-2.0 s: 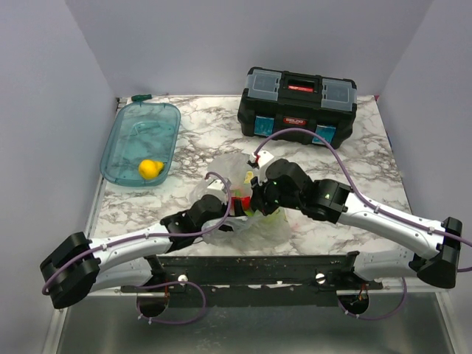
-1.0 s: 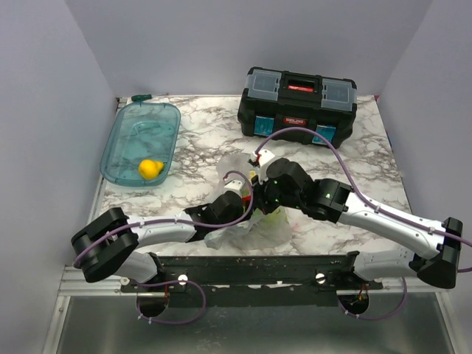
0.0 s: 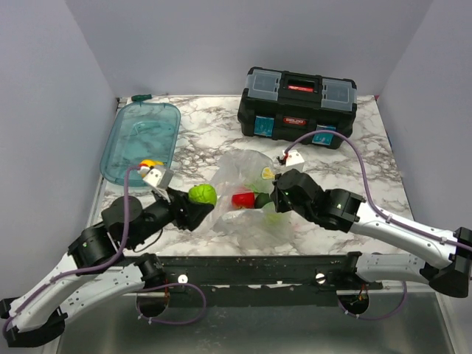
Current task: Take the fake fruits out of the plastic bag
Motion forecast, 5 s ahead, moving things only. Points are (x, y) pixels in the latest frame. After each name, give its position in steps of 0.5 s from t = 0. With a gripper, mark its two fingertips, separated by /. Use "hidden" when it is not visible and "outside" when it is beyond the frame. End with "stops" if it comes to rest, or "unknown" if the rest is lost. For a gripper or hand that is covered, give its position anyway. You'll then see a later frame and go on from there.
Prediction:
bumpy round green fruit: (203, 195) hidden hidden hidden (158, 157) (160, 157) (162, 155) stops
robot's left gripper: (200, 197)/(213, 205) (154, 176)/(172, 173) (149, 132)/(164, 129) (149, 144)/(164, 143) (150, 159)/(166, 158) (147, 161)/(169, 159) (158, 144)/(184, 142) (205, 190)/(220, 203) (227, 210)/(232, 215) (243, 235)/(246, 238) (242, 215)/(246, 217)
robot's right gripper: (272, 195)/(272, 195) (275, 196)/(275, 196) (271, 197)/(271, 197) (270, 196)/(270, 196) (268, 195)/(268, 195) (267, 194)/(267, 194) (265, 195)/(265, 195) (264, 194)/(264, 194) (261, 197)/(261, 197) (259, 194)/(259, 194) (257, 195)/(257, 195)

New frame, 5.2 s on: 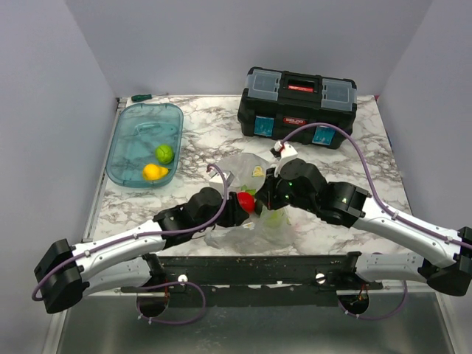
translucent plastic bag: (247, 204) (250, 204) (254, 204) (255, 205) (254, 205) (256, 206) (260, 206) (260, 207) (257, 208) stops
red apple: (244, 202) hidden hidden hidden (256, 207) hidden hidden (261, 200) (258, 206) (249, 212) (235, 211)
light green pear: (274, 218) (275, 219) (277, 220) (278, 222) (279, 224) (280, 226) (282, 227) (284, 228) stops
dark green avocado: (262, 205) hidden hidden hidden (267, 210) hidden hidden (271, 213) stops
green starfruit: (250, 192) hidden hidden hidden hidden hidden hidden hidden (269, 197) stops
robot's left gripper: (242, 213)/(248, 214) (238, 202)/(252, 203) (239, 198)/(261, 199) (243, 200)/(259, 202) (244, 193)/(254, 196) (245, 203)/(267, 209) (244, 198)/(268, 204) (256, 196)/(272, 201) (252, 201)/(267, 208) (245, 211)/(257, 220) (232, 210)/(243, 220)
robot's right gripper: (256, 195)/(256, 195) (253, 195)/(253, 195) (254, 196)/(254, 196) (261, 197)/(261, 197) (262, 197)/(262, 197) (260, 201)/(260, 201) (263, 202)/(263, 202) (266, 201)/(266, 201) (268, 202)/(268, 202) (271, 199)/(271, 199) (273, 200)/(273, 200)

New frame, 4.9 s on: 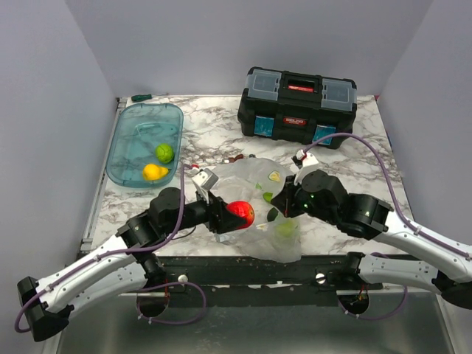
red apple: (240, 215) (214, 197) hidden hidden (132, 162) (134, 170) (134, 175) (135, 175) (136, 174) hidden (134, 176)
robot's left gripper: (235, 209)/(246, 220) (206, 193)/(222, 201) (163, 185)/(183, 183) (134, 175)/(150, 163) (123, 168)/(134, 154) (125, 176)/(136, 163) (126, 180)/(136, 167) (127, 181)/(137, 167) (127, 182)/(141, 163) (151, 165)/(174, 149) (216, 199)/(225, 211)

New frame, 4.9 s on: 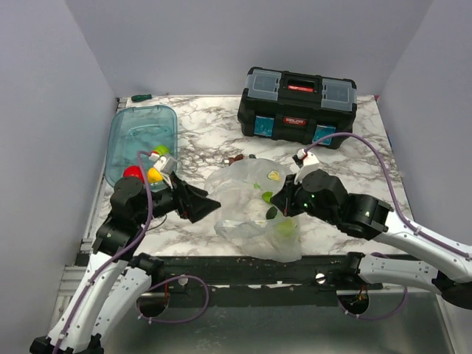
translucent plastic bag: (255, 209) (255, 210) (257, 211) (258, 214) (247, 216) (241, 217) (245, 218) stops
light green pear: (285, 229) (286, 229) (286, 228) (285, 227) (261, 224) (250, 225) (248, 227) (246, 228) (246, 228) (245, 224) (240, 202)
dark green avocado: (273, 214) (273, 214) (272, 214) (270, 215) hidden (248, 218) stops
green starfruit: (270, 198) (269, 198) (267, 198) (264, 200) (248, 203) (245, 202) (246, 202) (246, 202) (247, 201) (247, 201) hidden
robot's left gripper: (209, 193)/(220, 202) (233, 206)/(240, 224) (254, 216)/(257, 229) (260, 218)/(266, 230) (238, 214)/(246, 225) (239, 222)/(253, 235) (238, 224)/(253, 235) (232, 231)/(248, 243) (236, 232)/(250, 243) (237, 224)/(251, 236) (230, 200)/(246, 210)
robot's right gripper: (272, 199)/(272, 199) (271, 199)/(271, 199) (270, 199)/(270, 199) (265, 197)/(265, 197) (239, 190)/(239, 190) (254, 198)/(254, 198) stops

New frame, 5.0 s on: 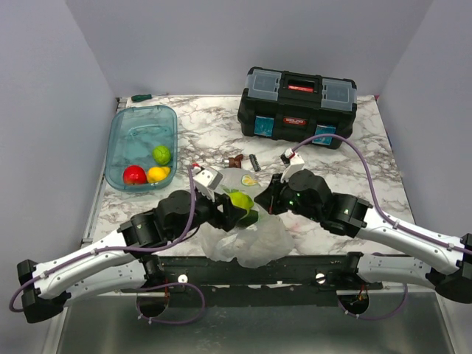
translucent plastic bag: (246, 220) (243, 220) (250, 214) (255, 210) (257, 210) (259, 211) (260, 211) (262, 212) (264, 213) (264, 214) (259, 210)
light green pear: (240, 201) (226, 199) (185, 174) (157, 160) (150, 156) (145, 146) (142, 156) (142, 158) (142, 158) (146, 162) (147, 162)
dark green avocado: (248, 218) (245, 214) (250, 218) (253, 220) (254, 219) (256, 217) (257, 216) (261, 216) (264, 216) (264, 217) (256, 216)
green starfruit: hidden (242, 206) (246, 203) (249, 201) (249, 201) (249, 202) (250, 202) (252, 203) (255, 203) (258, 202) (254, 198)
robot's left gripper: (230, 200)/(245, 210) (221, 196)/(234, 207) (177, 171)/(197, 176) (156, 175)/(175, 170) (139, 157)/(153, 145) (134, 147)/(147, 136) (133, 163)/(146, 152) (135, 165)/(147, 153) (134, 166)/(146, 154) (131, 168)/(147, 151) (153, 149)/(170, 130)
robot's right gripper: (256, 198)/(256, 198) (258, 197)/(258, 197) (279, 188)/(279, 188) (287, 185)/(287, 185) (288, 183)/(288, 183) (292, 183)/(292, 183) (289, 184)/(289, 184) (290, 183)/(290, 183) (290, 184)/(290, 184) (287, 186)/(287, 186) (273, 178)/(273, 178)

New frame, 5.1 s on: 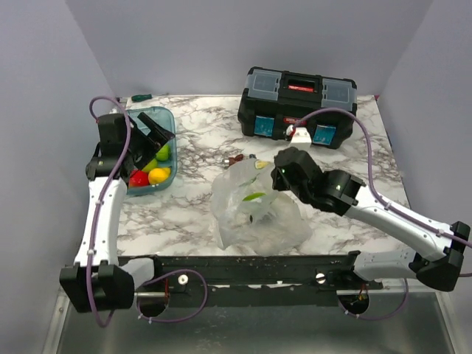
translucent plastic bag: (258, 209) (265, 202) (264, 219) (265, 216) (263, 214) (261, 214) (260, 214) (261, 213) (271, 211) (268, 213) (249, 219)
robot's left gripper: (157, 152)/(173, 134) (213, 181)/(224, 187) (247, 219)/(253, 232) (240, 217)/(250, 223) (235, 211)/(247, 224) (247, 205)/(252, 209) (249, 224)/(255, 225) (244, 216)/(260, 218) (258, 213)/(276, 215) (257, 218)/(271, 220) (239, 222)/(253, 226)
robot's right gripper: (274, 172)/(274, 172) (267, 162)/(267, 162) (260, 196)/(260, 196) (254, 190)/(254, 190) (251, 190)/(251, 190) (251, 189)/(251, 189) (248, 192)/(248, 192) (253, 188)/(253, 188) (261, 192)/(261, 192) (265, 196)/(265, 196) (230, 202)/(230, 202)

